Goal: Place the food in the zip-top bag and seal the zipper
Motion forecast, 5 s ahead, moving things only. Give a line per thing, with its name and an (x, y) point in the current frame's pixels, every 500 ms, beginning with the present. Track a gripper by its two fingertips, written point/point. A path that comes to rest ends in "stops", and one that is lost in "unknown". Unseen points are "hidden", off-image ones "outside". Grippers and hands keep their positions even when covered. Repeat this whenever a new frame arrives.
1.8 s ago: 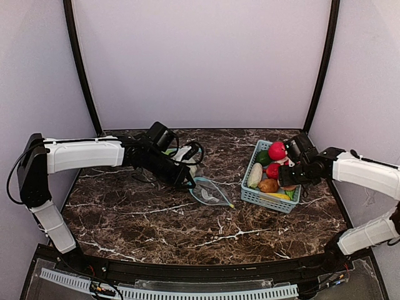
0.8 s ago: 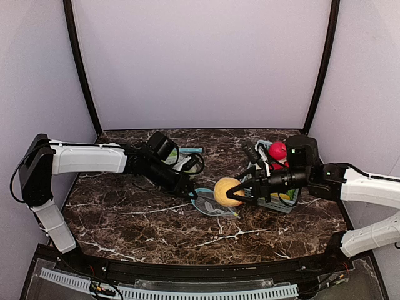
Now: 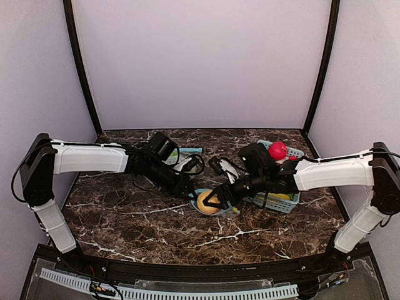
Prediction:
clear zip-top bag with blue zipper: (212, 204) (212, 203) (214, 200) (212, 197) (209, 196) (210, 197) (210, 194) (209, 188) (211, 189) (212, 194) (210, 191)
yellow-orange peach: (209, 202) (212, 202) (214, 202) (212, 198) (210, 198) (212, 200) (216, 198) (221, 192) (220, 194) (218, 200) (214, 195)
robot's left gripper: (196, 199)/(196, 199) (196, 199)/(196, 199) (200, 193)/(200, 193) (197, 193)/(198, 193) (194, 192)/(195, 192) (194, 194)/(194, 194) (194, 191)/(194, 191) (191, 181)/(191, 181) (191, 182)/(192, 182) (194, 189)/(195, 189) (196, 182)/(196, 182)
robot's right gripper: (205, 203)/(214, 196) (207, 203)/(220, 196) (209, 201)/(224, 193) (206, 202)/(225, 192) (211, 193)/(232, 184) (204, 192)/(223, 185) (207, 198)/(227, 190) (213, 189)/(236, 181) (210, 191)/(233, 182) (209, 181)/(230, 171) (253, 160)/(276, 157)

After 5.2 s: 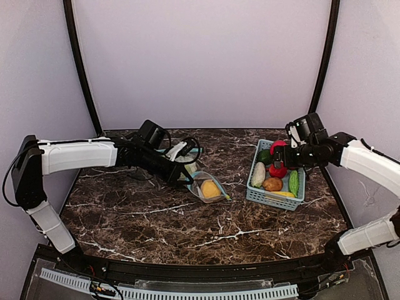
clear zip-top bag with blue zipper: (208, 188) (207, 189) (206, 189) (206, 189) (207, 190) (206, 191) (205, 191) (204, 188) (202, 185) (201, 183) (201, 182)
yellow-orange peach: (211, 191) (210, 191) (210, 191) (210, 191) (211, 192) (212, 193) (213, 195) (213, 192) (212, 187) (212, 184) (211, 181)
red apple: (277, 170) (277, 170) (278, 168) (280, 164) (251, 159) (207, 191) (199, 191) (197, 189) (195, 187) stops
robot's right gripper: (271, 159)/(294, 159) (270, 167)/(290, 168) (271, 168)/(287, 168) (275, 162)/(290, 162) (248, 162)/(260, 156) (207, 195)/(214, 187) (194, 190)/(204, 183) (196, 191)/(208, 185) (193, 187)/(207, 182) (192, 185)/(206, 180) (193, 184)/(209, 179)

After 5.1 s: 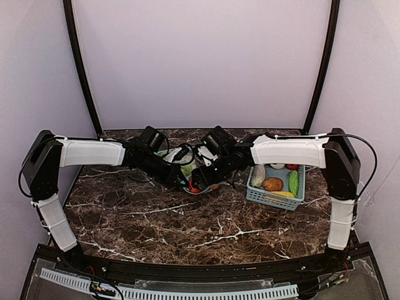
clear zip-top bag with blue zipper: (201, 181) (203, 185) (206, 189) (205, 191) (209, 191) (206, 199) (207, 200) (209, 201) (204, 203) stops
yellow-orange peach: (211, 181) (214, 185) (217, 190) (216, 192) (221, 196) (216, 208) (218, 206) (219, 205) (212, 210) stops
red apple: (196, 184) (198, 187) (200, 190) (200, 192) (199, 190) (199, 194) (198, 196) (198, 197) (192, 198) stops
robot's left gripper: (188, 186)/(188, 186) (189, 189)/(190, 189) (189, 190)/(189, 190) (188, 190)/(189, 190) (187, 185)/(189, 185) (177, 179)/(190, 180) (184, 179)/(201, 190) (184, 184)/(200, 200) (184, 186)/(200, 202) (185, 182)/(202, 197) (179, 181)/(197, 195)
robot's right gripper: (194, 184)/(212, 178) (204, 176)/(225, 169) (212, 179)/(224, 175) (211, 186)/(216, 184) (209, 186)/(209, 186) (213, 193)/(213, 193) (211, 193)/(211, 193) (210, 193)/(210, 193) (206, 196)/(206, 196) stops

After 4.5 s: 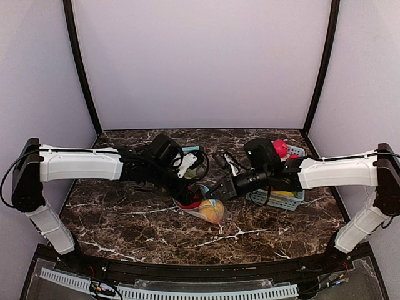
clear zip-top bag with blue zipper: (202, 204) (204, 205) (204, 205) (206, 206) (210, 207) (213, 208) (209, 208) (206, 208) (206, 209) (204, 211) (202, 213)
yellow-orange peach: (212, 211) (213, 211) (213, 211) (215, 212) (219, 212) (222, 212) (219, 213) (216, 215) (216, 215) (216, 216) (214, 218)
red apple: (191, 198) (190, 199) (189, 200) (192, 200) (195, 200) (198, 200) (196, 201) (194, 203) stops
robot's left gripper: (185, 183)/(202, 198) (180, 180)/(198, 194) (169, 184)/(188, 195) (169, 187)/(186, 197) (175, 189)/(191, 198) (182, 193)/(196, 200) (177, 189)/(194, 197) (167, 202)/(184, 206) (179, 204)/(184, 204) (182, 204)/(182, 204) (182, 204)/(183, 204)
robot's right gripper: (207, 196)/(207, 196) (207, 197)/(207, 197) (207, 197)/(207, 197) (206, 196)/(206, 196) (205, 197)/(205, 197) (204, 197)/(204, 197) (206, 201)/(207, 201) (207, 200)/(207, 200) (208, 201)/(208, 201) (209, 200)/(212, 199) (189, 199)/(206, 192)

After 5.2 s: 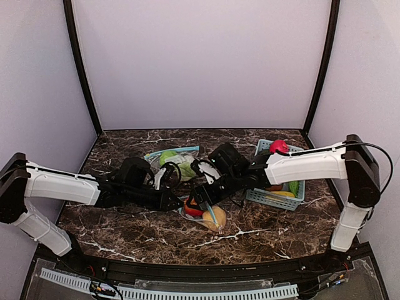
clear zip-top bag with blue zipper: (202, 213) (202, 211) (201, 207) (199, 203) (198, 202) (198, 202) (196, 201) (191, 206) (188, 216) (189, 218) (189, 221)
yellow-orange peach: (214, 218) (214, 216) (212, 213) (209, 210) (208, 209) (208, 209) (206, 209) (202, 215) (198, 227) stops
red apple: (194, 206) (194, 205) (193, 202) (191, 199) (190, 197) (190, 197) (188, 197) (185, 203) (183, 214) (182, 215) (182, 218)
robot's left gripper: (182, 204)/(183, 204) (182, 204)/(182, 204) (180, 200)/(180, 200) (178, 194)/(178, 194) (178, 193)/(179, 193) (178, 193)/(179, 193) (178, 193)/(179, 193) (157, 186)/(167, 189) (172, 180)/(176, 195) (203, 205)/(202, 214) (206, 214)/(204, 221)
robot's right gripper: (188, 205)/(206, 196) (191, 206)/(211, 196) (198, 208)/(219, 198) (195, 189)/(213, 179) (217, 217)/(224, 211) (216, 218)/(219, 215) (216, 216)/(217, 215) (208, 218)/(208, 218) (205, 227)/(205, 227) stops

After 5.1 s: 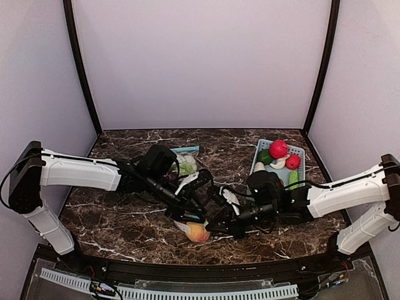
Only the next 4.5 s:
clear zip-top bag with blue zipper: (189, 221) (188, 223) (188, 225) (185, 227) (183, 228) (178, 231) (177, 233) stops
yellow-orange peach: (198, 231) (197, 232) (196, 234) (194, 234) (195, 233) (190, 236) (191, 238) stops
red apple: (182, 218) (181, 220) (178, 225) (174, 228) (173, 230) (166, 234) (167, 238) stops
robot's left gripper: (206, 214)/(204, 221) (205, 218)/(205, 222) (206, 220)/(205, 222) (204, 215)/(204, 216) (201, 212)/(201, 214) (199, 218)/(199, 219) (197, 217)/(197, 218) (197, 217)/(197, 218) (196, 216)/(198, 223) (202, 216)/(203, 222)
robot's right gripper: (207, 228)/(207, 228) (208, 228)/(208, 227) (210, 226)/(210, 226) (210, 221)/(210, 221) (209, 219)/(209, 218) (213, 227)/(216, 220) (211, 224)/(215, 215) (204, 220)/(205, 216) (204, 220)/(204, 220) (204, 222)/(204, 222)

